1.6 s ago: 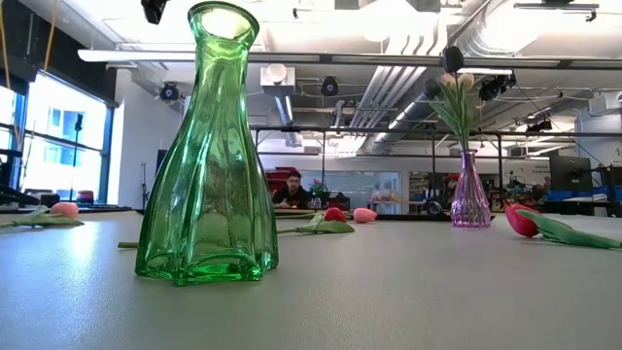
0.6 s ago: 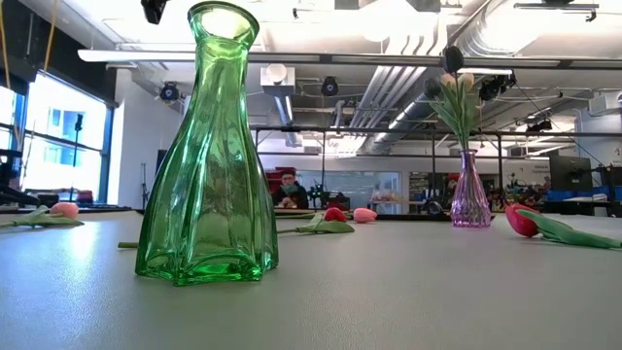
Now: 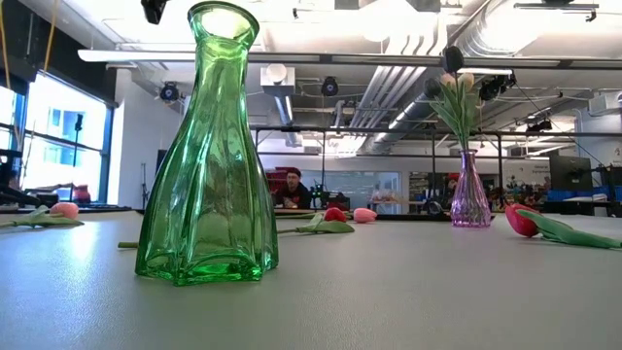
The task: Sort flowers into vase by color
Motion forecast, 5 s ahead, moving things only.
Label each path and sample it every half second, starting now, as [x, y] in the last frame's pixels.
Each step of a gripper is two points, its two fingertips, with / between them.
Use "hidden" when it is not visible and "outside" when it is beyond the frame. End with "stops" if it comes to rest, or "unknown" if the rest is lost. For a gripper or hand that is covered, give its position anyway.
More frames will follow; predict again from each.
pink tulip: [323, 215] [323, 215] [323, 215] [323, 215] [323, 215] [323, 215] [323, 215] [323, 215] [323, 215] [322, 214] [322, 189]
robot's left gripper: outside outside outside [246, 12]/outside [251, 86]/[260, 75] [273, 172]/[281, 168] [271, 201]/[274, 202] [281, 200]/[282, 202] [278, 219]/[279, 221] [278, 219]/[279, 221] [286, 201]/[286, 201]
robot's right gripper: outside outside [312, 16]/[324, 30] [338, 18]/[352, 30] [379, 14]/[392, 25] [380, 6]/[393, 18] outside outside outside outside outside

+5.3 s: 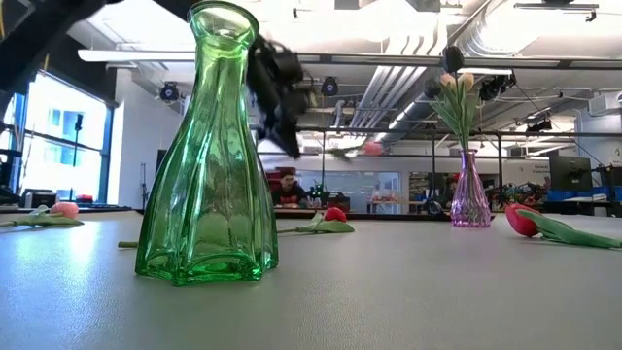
pink tulip: [327, 153] [327, 80] [323, 39] hidden hidden [264, 4] [250, 5] hidden hidden hidden hidden
robot's left gripper: [300, 157]/[300, 156] [301, 89]/[301, 89] [293, 38]/[293, 38] outside outside outside outside outside outside outside outside
robot's right gripper: outside outside outside/[414, 2] outside outside outside outside outside outside outside outside

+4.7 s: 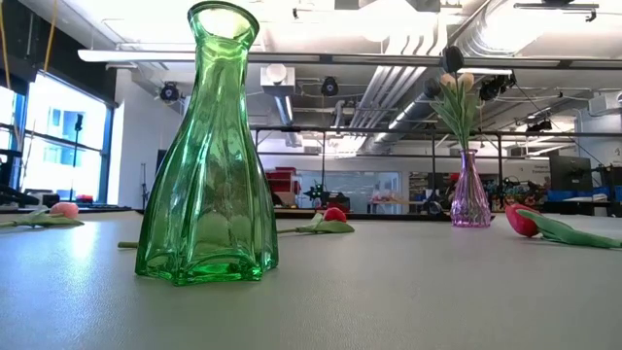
pink tulip: hidden hidden hidden hidden hidden hidden hidden [234, 17] [217, 39] [211, 57] [219, 98]

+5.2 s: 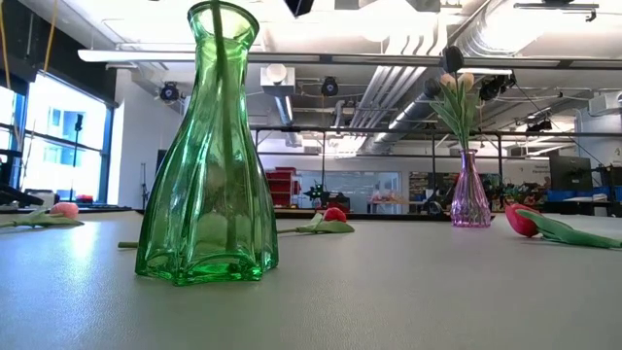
pink tulip: [225, 122] [226, 107] stops
pink tulip: [45, 217] [45, 217] [45, 217] [45, 217] [45, 217] [45, 217] [45, 217] [45, 217] [44, 215] [50, 216] [74, 202]
robot's left gripper: outside outside outside outside outside [166, 68]/[171, 60] [72, 145]/[74, 144] [49, 195]/[55, 195] outside/[27, 222] outside/[17, 230] [17, 228]/[19, 228]

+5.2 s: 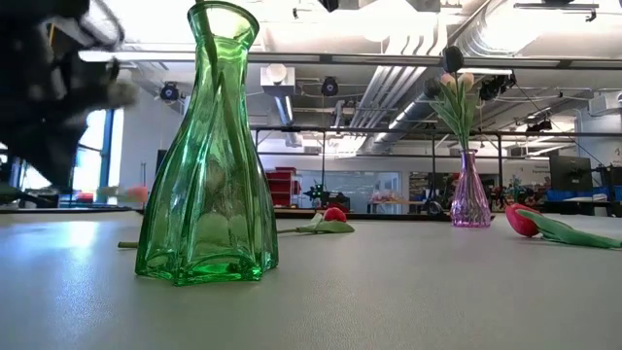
pink tulip: [87, 193] [155, 91] [186, 38] [197, 22] [228, 18] [246, 21] [219, 18] [219, 13] [247, 14] [301, 31] [300, 6]
robot's left gripper: [65, 196]/[65, 196] [180, 86]/[180, 86] outside outside outside outside outside outside stops

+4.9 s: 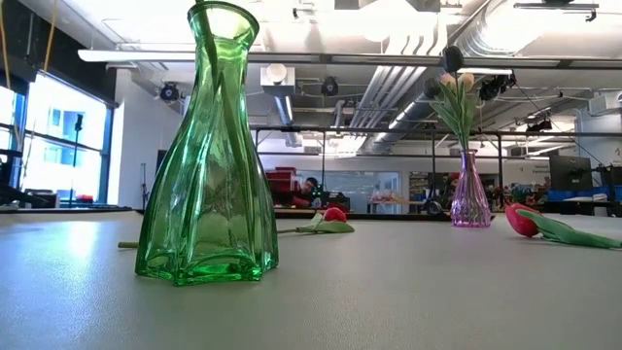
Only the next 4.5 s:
pink tulip: [300, 6] hidden [245, 10] [245, 10] [245, 12] [234, 40] [225, 67] [225, 84] [224, 101] [224, 112]

